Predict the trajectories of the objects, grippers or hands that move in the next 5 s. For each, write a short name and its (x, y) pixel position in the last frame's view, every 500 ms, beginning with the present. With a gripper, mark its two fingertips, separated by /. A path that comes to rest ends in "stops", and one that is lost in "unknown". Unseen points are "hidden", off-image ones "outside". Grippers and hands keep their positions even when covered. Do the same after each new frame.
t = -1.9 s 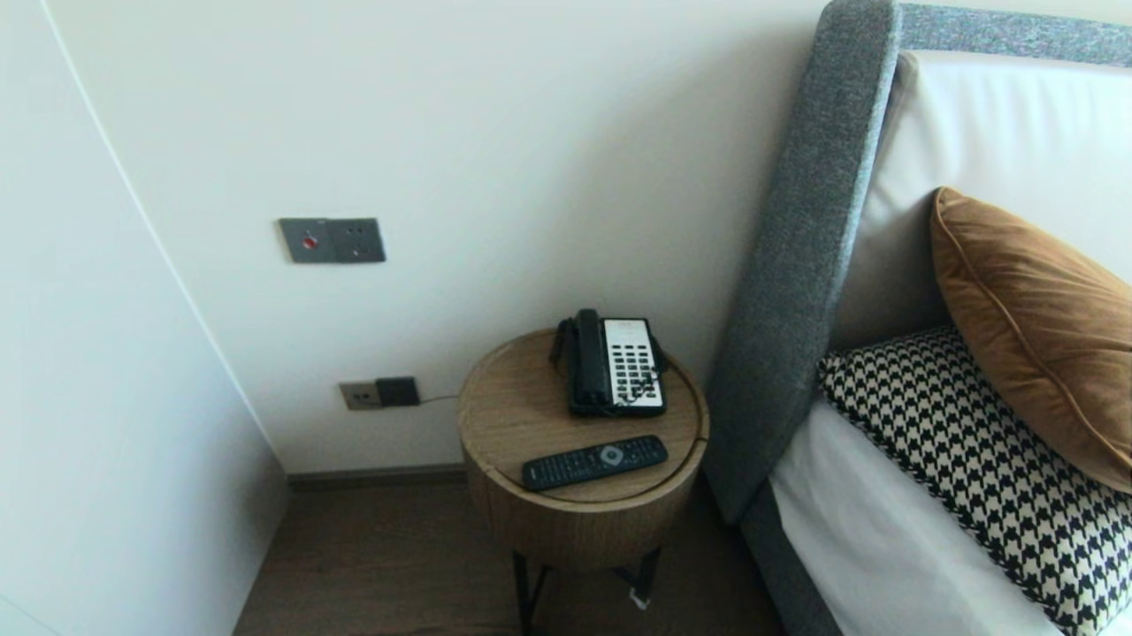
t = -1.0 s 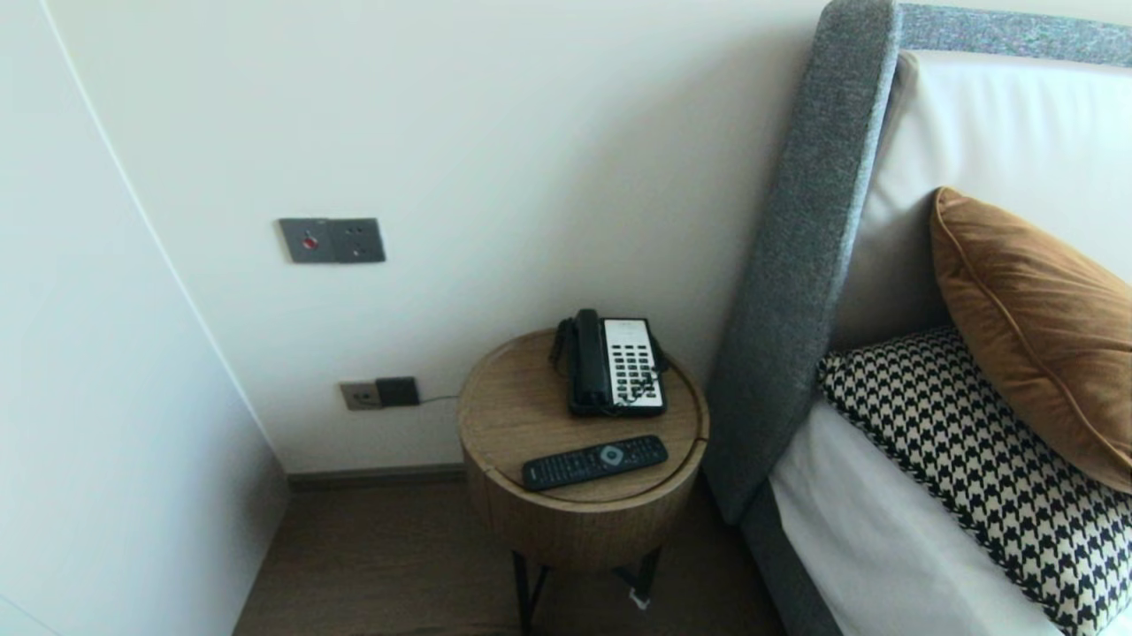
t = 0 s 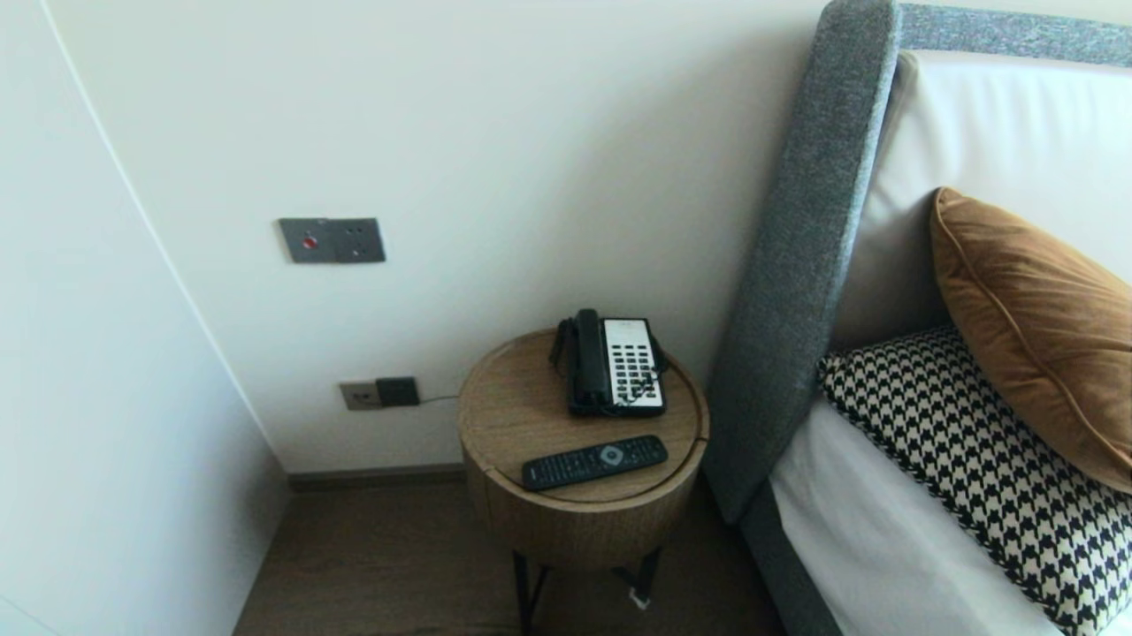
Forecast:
robot's right gripper: outside outside outside outside outside outside (1109, 235)/(1112, 234) (734, 229)/(737, 228) (619, 352)/(621, 351) (625, 415)/(626, 413) (649, 428)/(649, 426)

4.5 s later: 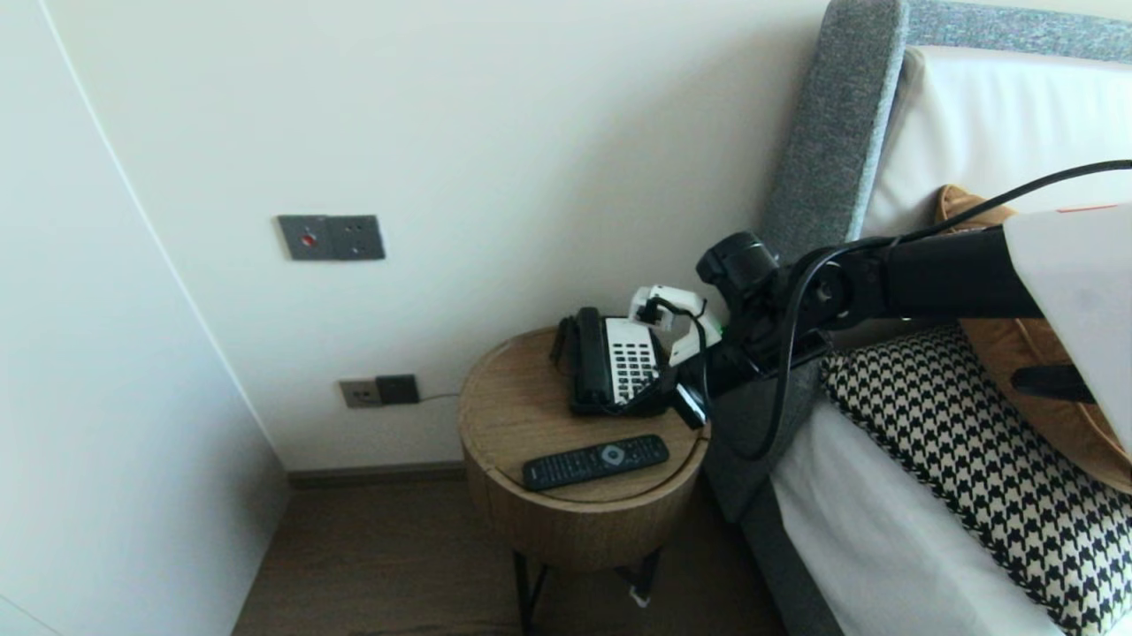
robot's right gripper: (625, 413)/(625, 411) (648, 427)/(648, 425) (645, 439)/(644, 424) (642, 471)/(632, 420) (637, 483)/(621, 421) (620, 489)/(605, 423) (613, 500)/(598, 434) (609, 503)/(596, 437) (606, 503)/(594, 437) (603, 485)/(597, 454) (604, 483)/(598, 453)

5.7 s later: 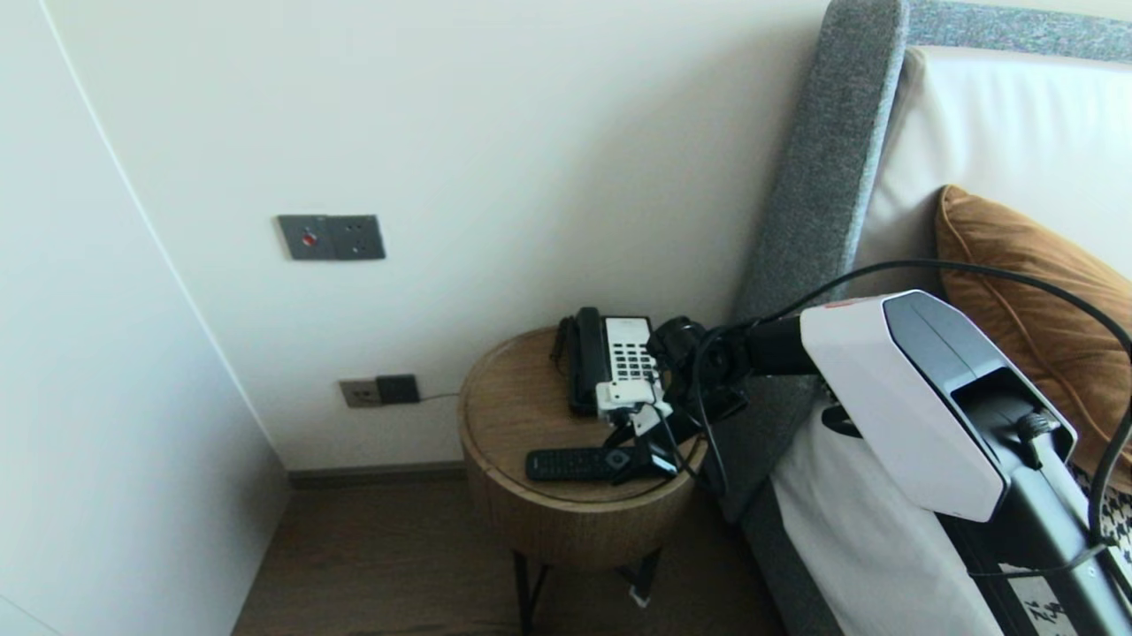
black remote control: (600, 463) (605, 474) (612, 488) (625, 507) (629, 512) (632, 514) (629, 512) (622, 505) (618, 507) (622, 524) (631, 546)
curved wooden drawer: (585, 477) (588, 483) (592, 498) (597, 513) (598, 515) (598, 516) (598, 516) (598, 516) (598, 516) (602, 526) (608, 543)
robot's right gripper: (607, 485)/(601, 454) (618, 505)/(611, 474) (626, 519)/(618, 486) (637, 535)/(628, 500) (646, 550)/(635, 513) (650, 559)/(639, 521) (635, 517)/(626, 480) (624, 515)/(616, 479) (630, 536)/(621, 499) (635, 553)/(625, 516) (646, 578)/(633, 537)

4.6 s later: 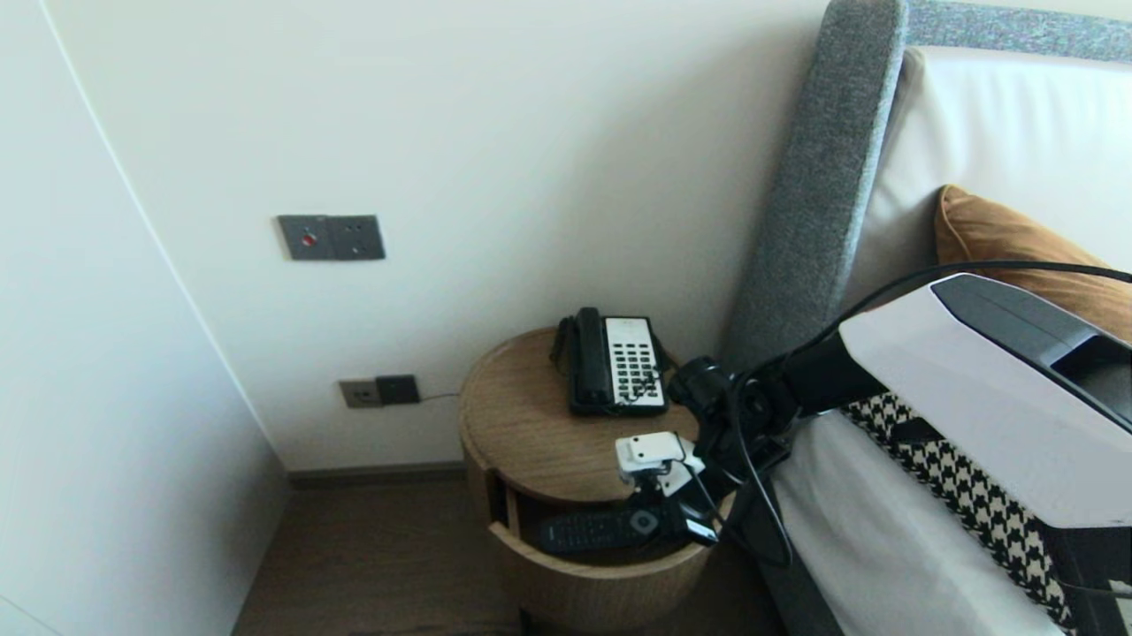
black remote control: (623, 526) (633, 551) (644, 576) (656, 603) (667, 632) (647, 593) (629, 558) (617, 548) (617, 561) (614, 567) (612, 577)
curved wooden drawer: (603, 528) (610, 546) (616, 564) (622, 580) stops
robot's right gripper: (636, 558)/(625, 519) (649, 584)/(636, 542) (662, 612)/(647, 568) outside/(659, 599) outside/(673, 634) outside/(660, 601) (643, 583)/(629, 538) (635, 585)/(623, 543) (628, 593)/(616, 552) (625, 597)/(614, 556) (623, 608)/(612, 568)

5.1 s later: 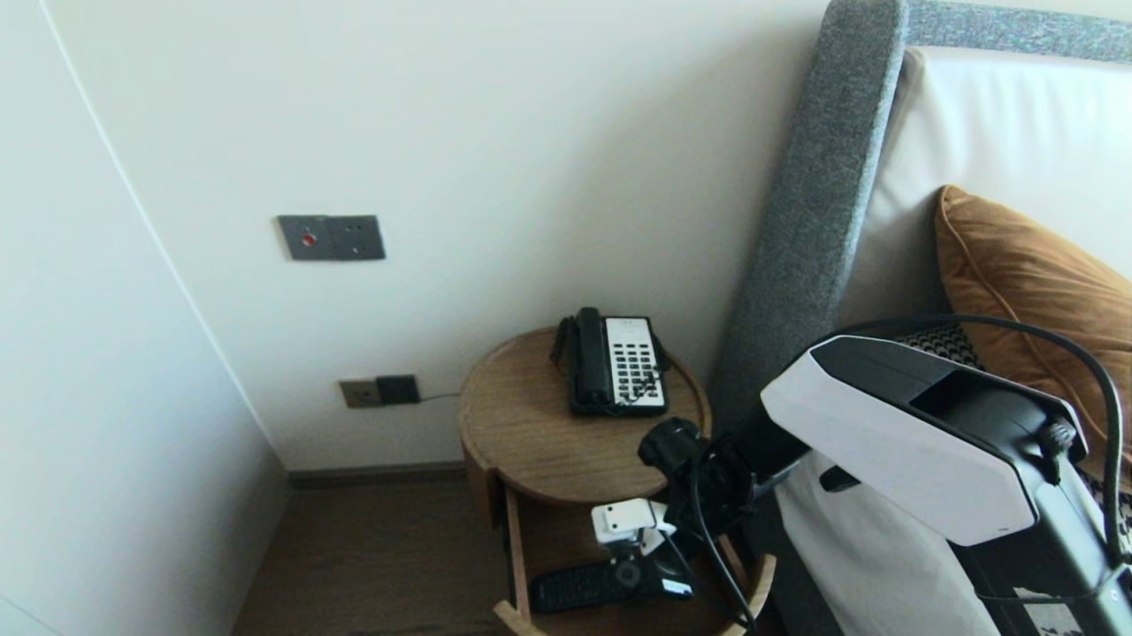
robot's right gripper: (623, 610)/(613, 570) (624, 615)/(614, 575) (616, 603)/(607, 564) (612, 596)/(603, 558) (622, 612)/(612, 573) (621, 618)/(611, 579) (622, 622)/(610, 575) (629, 633)/(609, 561) (638, 616)/(620, 543) (670, 527)/(670, 525) (749, 475)/(749, 473)

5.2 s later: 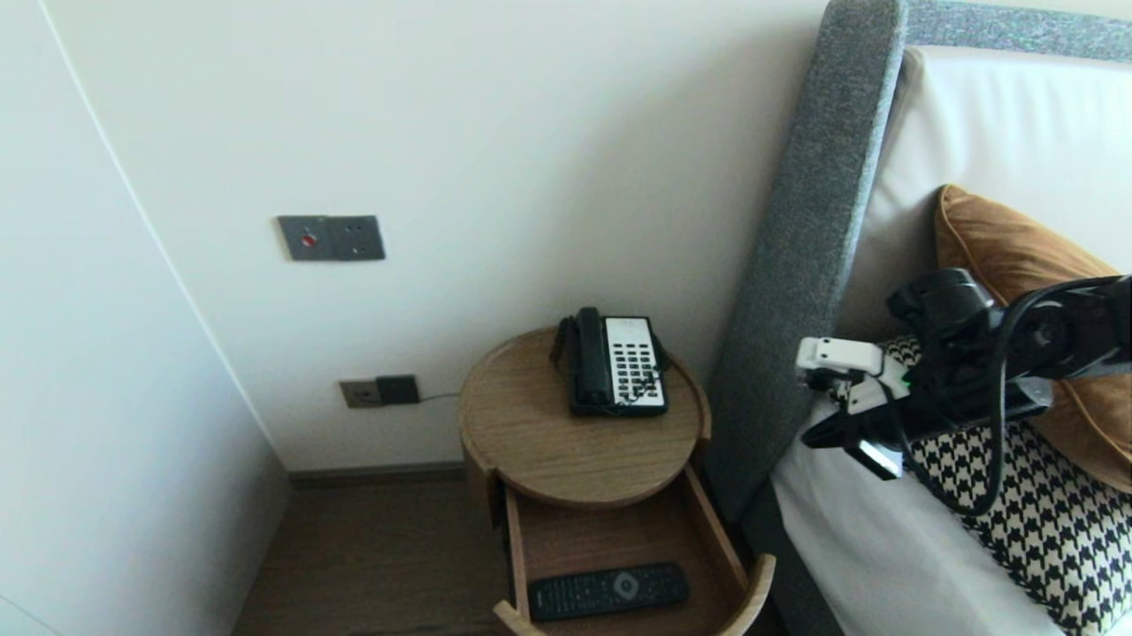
robot's right gripper: (801, 450)/(801, 448) (955, 474)/(956, 472) (1066, 570)/(1069, 569) outside outside outside outside stops

